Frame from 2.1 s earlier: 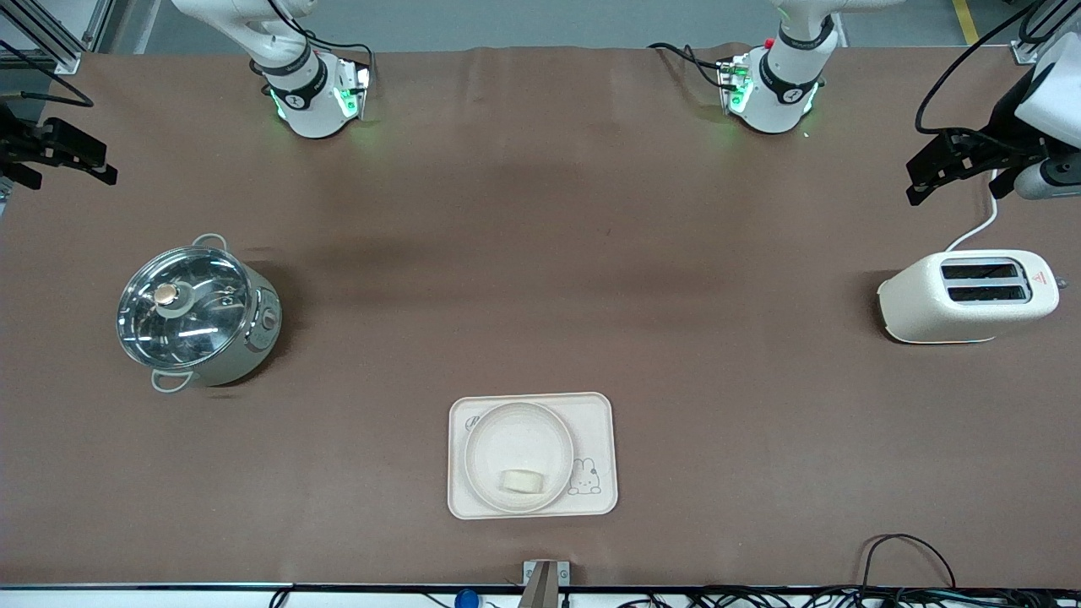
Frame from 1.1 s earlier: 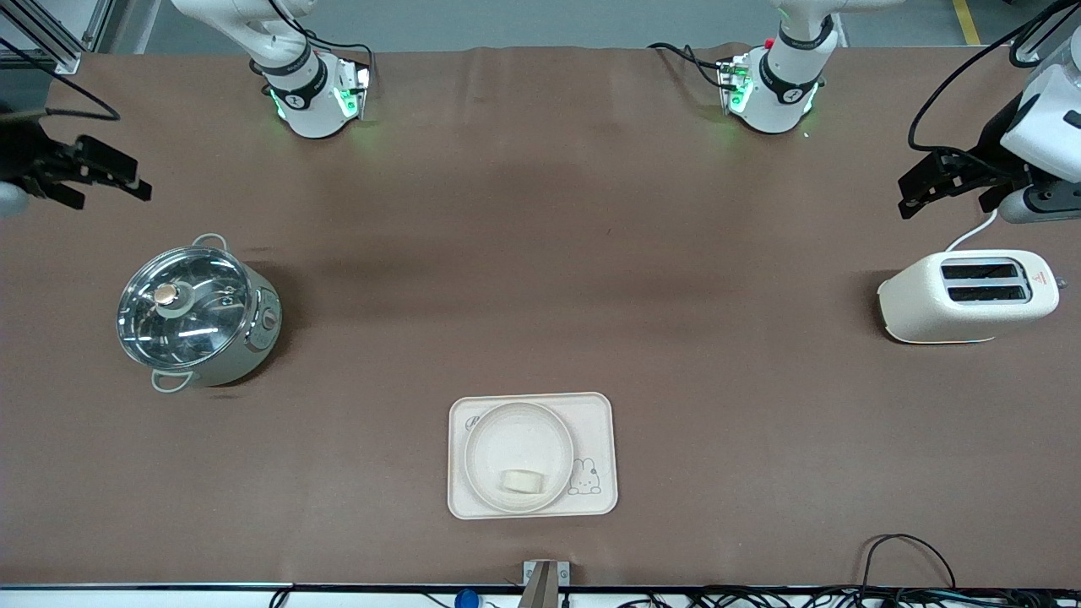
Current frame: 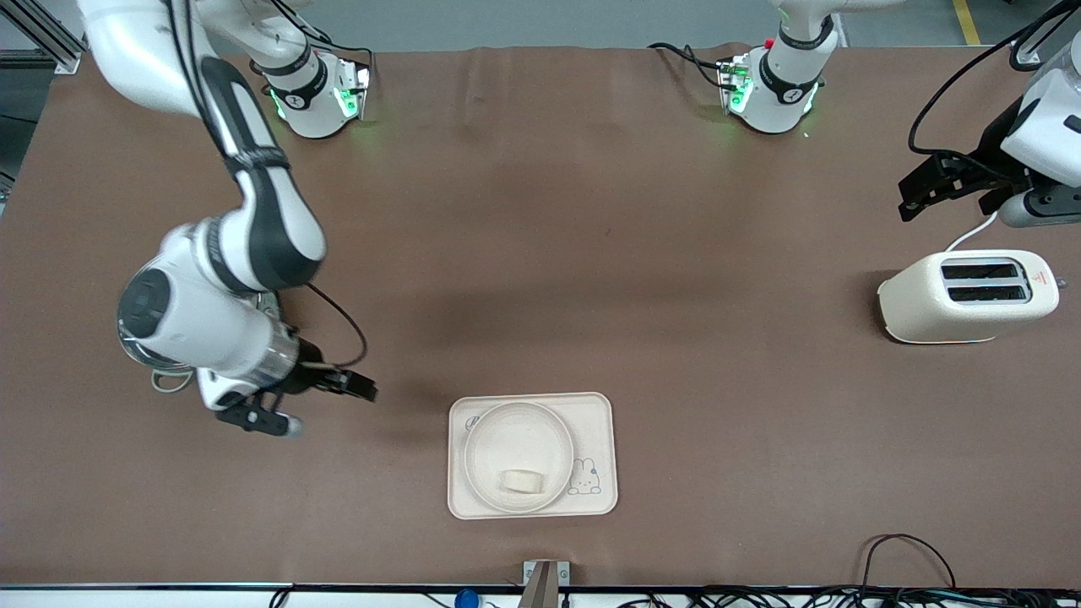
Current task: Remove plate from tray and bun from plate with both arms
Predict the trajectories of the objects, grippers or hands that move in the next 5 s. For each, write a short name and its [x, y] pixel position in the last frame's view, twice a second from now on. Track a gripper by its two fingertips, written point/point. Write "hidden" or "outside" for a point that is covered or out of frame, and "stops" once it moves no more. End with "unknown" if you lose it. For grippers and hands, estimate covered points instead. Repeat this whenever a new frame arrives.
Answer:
round cream plate: [519, 456] [519, 456] [519, 456] [519, 456] [520, 455] [535, 442] [550, 429] [552, 406] [540, 372] [528, 338] [527, 334]
small white bun: [522, 481] [522, 481] [522, 481] [522, 481] [523, 481] [537, 469] [552, 457] [555, 433] [545, 396] [536, 358] [539, 358]
robot's left gripper: [905, 215]/[979, 209] [904, 217]/[978, 210] [905, 217]/[978, 211] [907, 217]/[981, 211] [908, 217]/[981, 211] [908, 217]/[981, 211] [909, 218]/[982, 211] [908, 220]/[981, 213] [908, 220]/[981, 213] [908, 220]/[981, 213] [876, 267]/[943, 263]
robot's right gripper: [325, 385]/[370, 394] [414, 427]/[455, 439] [445, 440]/[482, 450] [455, 443]/[477, 447] [467, 446]/[476, 448] [472, 450]/[475, 451] [505, 440]/[508, 440] [508, 383]/[510, 383] [490, 339]/[492, 339] [480, 332]/[484, 332] [463, 333]/[493, 332]

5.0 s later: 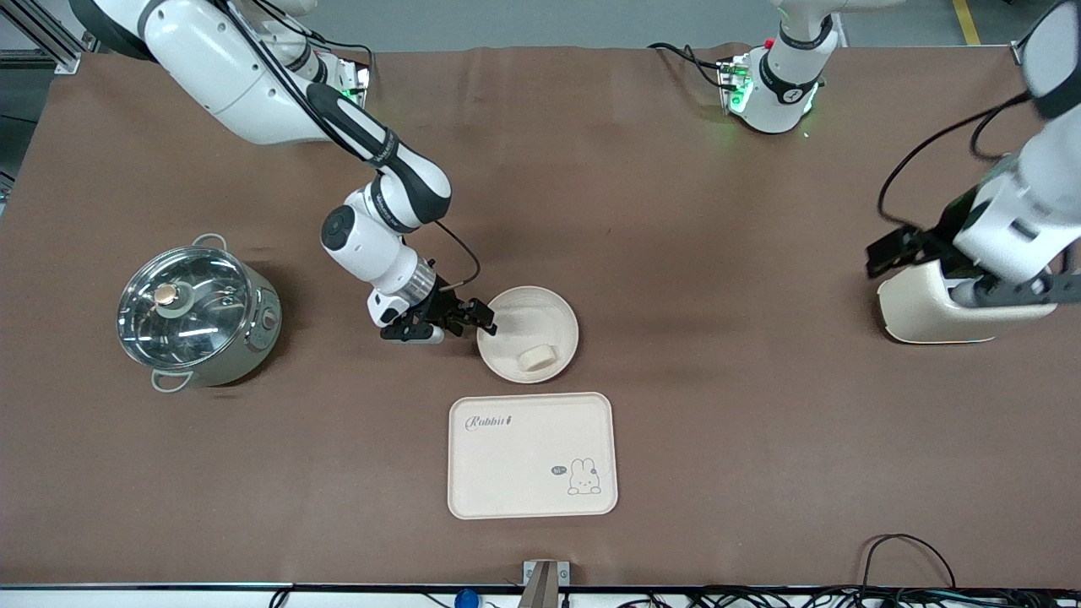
small white bun: [539, 358] [539, 358] [539, 358] [539, 358] hidden hidden hidden hidden hidden [562, 380] [643, 394]
robot's left gripper: [871, 273]/[938, 269] [733, 338]/[791, 331] [604, 374]/[652, 359] [530, 398]/[577, 389] [512, 395]/[555, 384] [506, 380]/[544, 369] [519, 373]/[552, 362] [527, 366]/[542, 361] [530, 361]/[533, 360] [548, 370]/[550, 369] [671, 416]/[673, 414]
robot's right gripper: [462, 333]/[493, 332] [411, 323]/[451, 321] [289, 293]/[337, 294] [96, 246]/[157, 252] outside/[65, 203] [18, 202]/[87, 206] [16, 201]/[86, 206] [26, 195]/[98, 199] [13, 190]/[87, 195] outside/[72, 193] outside/[69, 195]

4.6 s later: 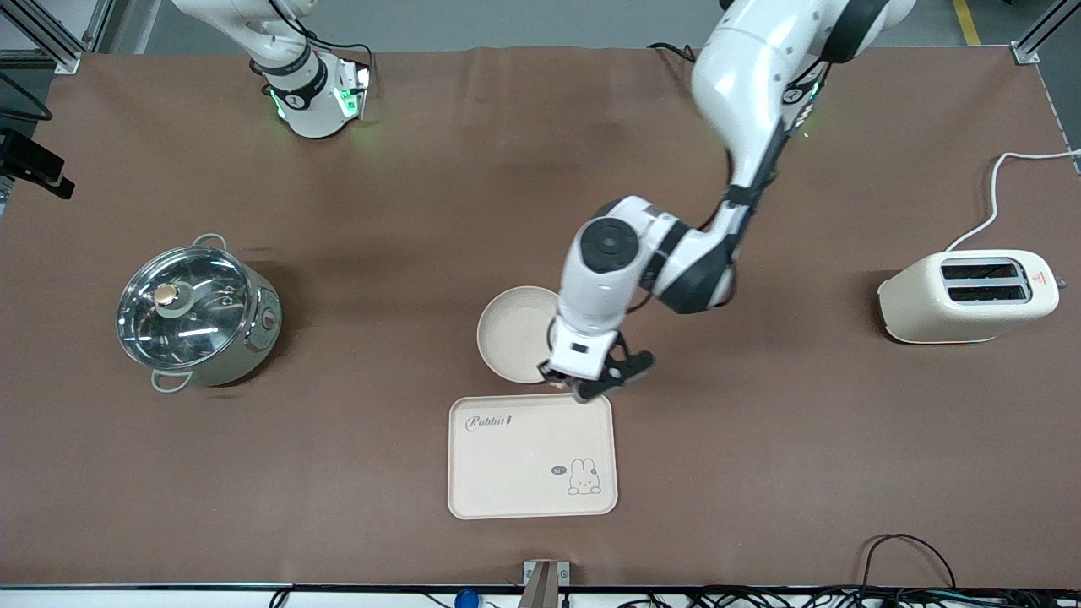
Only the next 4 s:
small white bun: [562, 380] [668, 398] [727, 403] stops
robot's left gripper: [568, 382]/[570, 380] [695, 419]/[697, 418] [737, 412]/[739, 410] [729, 417]/[748, 401] [743, 418]/[780, 389] [837, 340]/[889, 314] [913, 233]/[982, 220] [904, 199]/[977, 191] [912, 197]/[985, 191]
robot's right gripper: outside/[68, 192] outside/[69, 195] outside/[71, 203] outside/[72, 210] outside/[51, 208] outside/[46, 208] [23, 222]/[93, 227] [28, 215]/[97, 220] [39, 211]/[109, 214]

